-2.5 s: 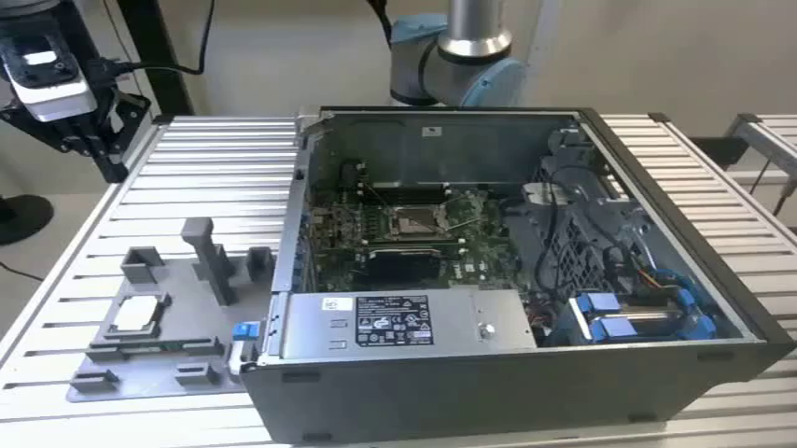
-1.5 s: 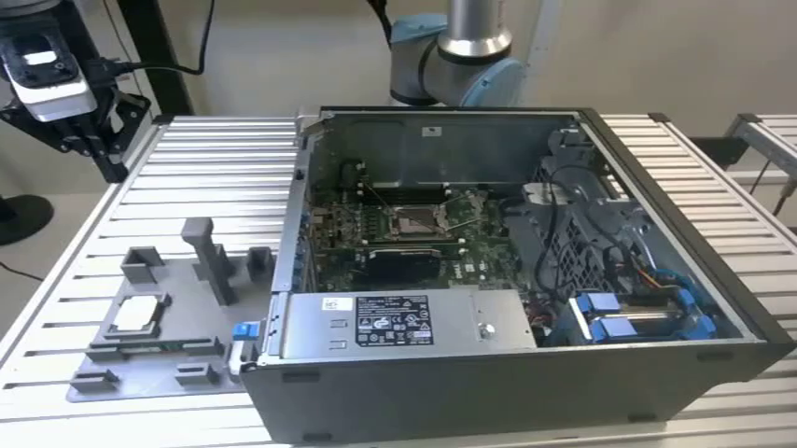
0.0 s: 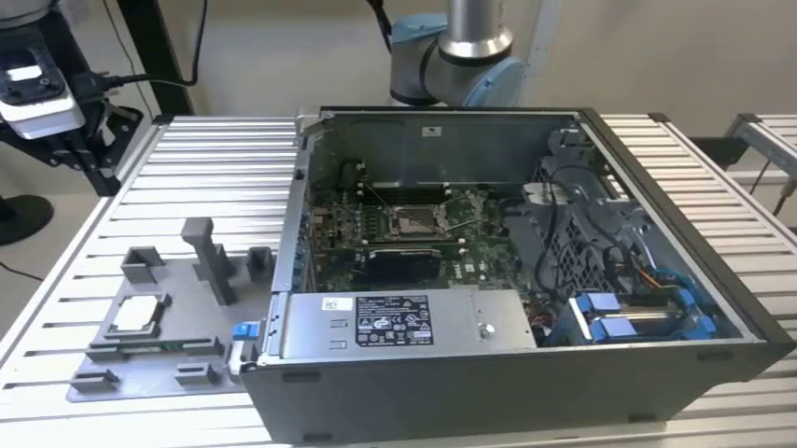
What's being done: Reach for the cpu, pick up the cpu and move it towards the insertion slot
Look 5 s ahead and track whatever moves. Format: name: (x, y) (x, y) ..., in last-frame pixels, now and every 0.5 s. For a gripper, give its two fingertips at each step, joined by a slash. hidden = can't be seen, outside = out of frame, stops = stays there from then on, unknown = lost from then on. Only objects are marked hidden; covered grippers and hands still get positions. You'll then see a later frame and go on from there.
gripper: (119, 189)/(119, 189) (111, 194)/(111, 194) (104, 197)/(104, 197) (104, 197)/(104, 197) (104, 197)/(104, 197) (141, 186)/(54, 190) (141, 186)/(53, 190) (142, 188)/(54, 191) (143, 191)/(56, 194) stops

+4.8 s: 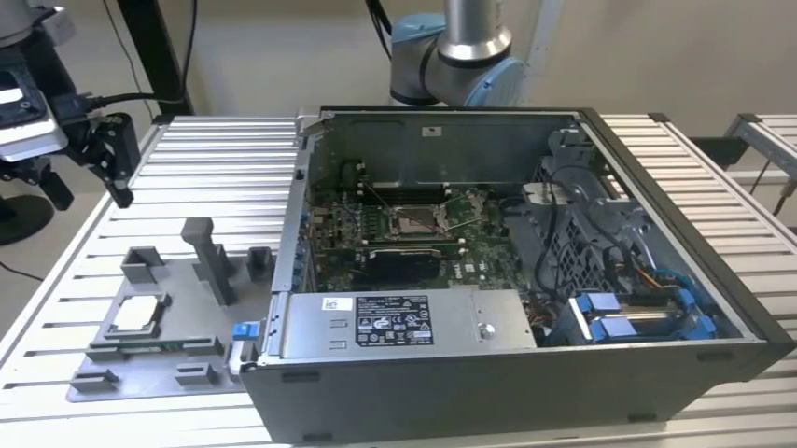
gripper: (144, 194)/(58, 197) (146, 197)/(60, 200) (147, 200)/(63, 203) (149, 203)/(65, 207) (151, 207)/(68, 211) (153, 210)/(70, 214) (154, 212)/(71, 216) (155, 215)/(73, 218) (156, 216)/(74, 220) (156, 219)/(76, 222) (158, 222)/(77, 226)

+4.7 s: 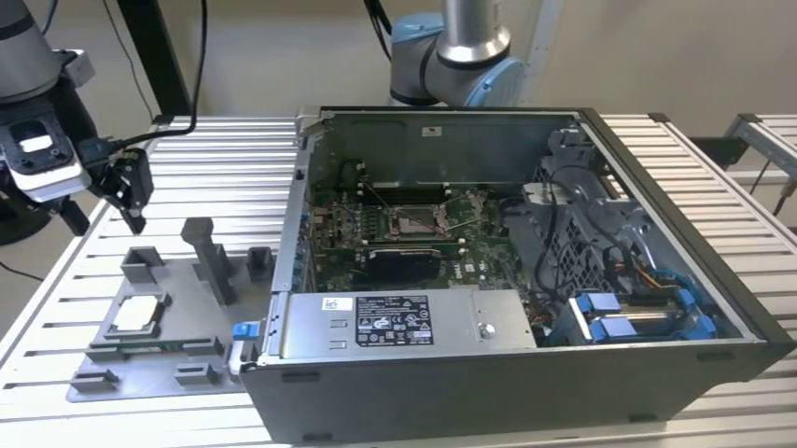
gripper: (157, 220)/(76, 224) (158, 224)/(78, 228) (160, 227)/(81, 231) (161, 229)/(82, 233) (161, 231)/(83, 234) (162, 233)/(84, 237) (164, 236)/(86, 240) (167, 241)/(90, 245) (169, 246)/(94, 250) stops

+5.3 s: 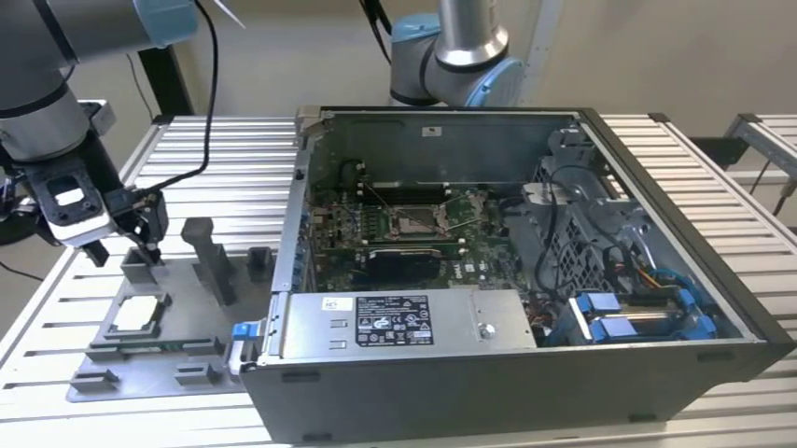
gripper: (171, 251)/(97, 255) (171, 251)/(96, 255) (170, 252)/(96, 256) (170, 252)/(96, 256) (170, 252)/(96, 256) (170, 252)/(96, 256) (170, 252)/(96, 256) (170, 255)/(95, 259) (170, 260)/(95, 265) (169, 267)/(95, 272) (168, 275)/(93, 280)

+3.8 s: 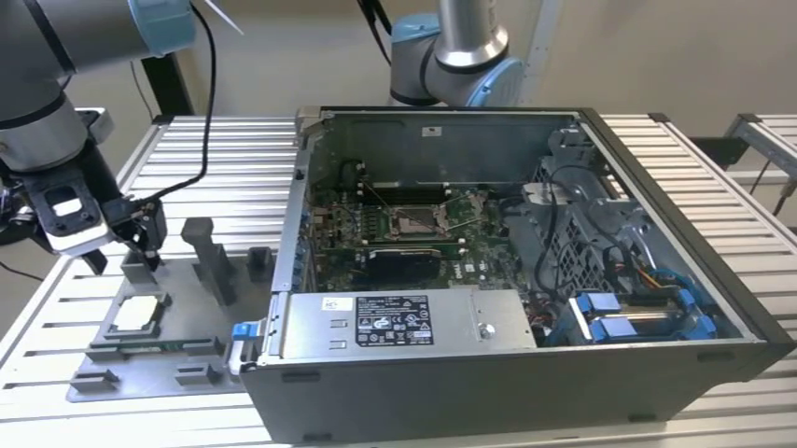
gripper: (170, 258)/(95, 262) (170, 264)/(95, 269) (169, 272)/(94, 277) (168, 280)/(92, 285) (169, 286)/(94, 291) (172, 291)/(97, 296) (173, 296)/(100, 301) (174, 300)/(102, 305) stops

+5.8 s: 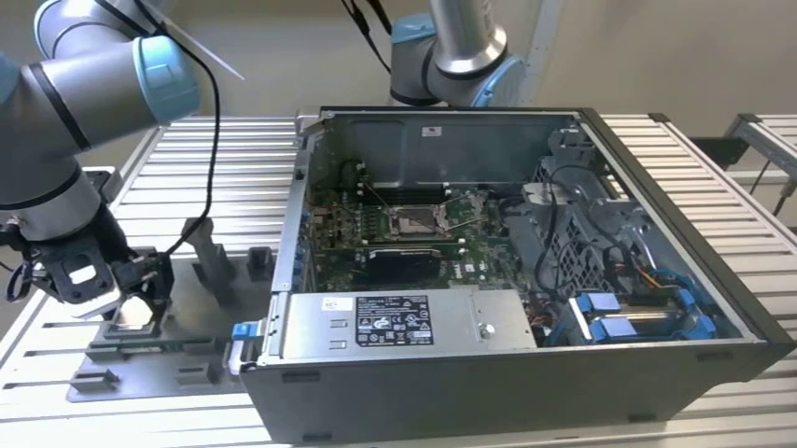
square silver CPU: (136, 312) (136, 312) (135, 312) (135, 312) (133, 311) (129, 306) (124, 300) (123, 298) (121, 296) stops
gripper: (176, 304)/(105, 309) (176, 304)/(105, 309) (169, 306)/(115, 310) (145, 312)/(145, 312) (145, 312)/(145, 312) (141, 306)/(141, 306) (138, 301)/(138, 301) (136, 298)/(136, 298) stops

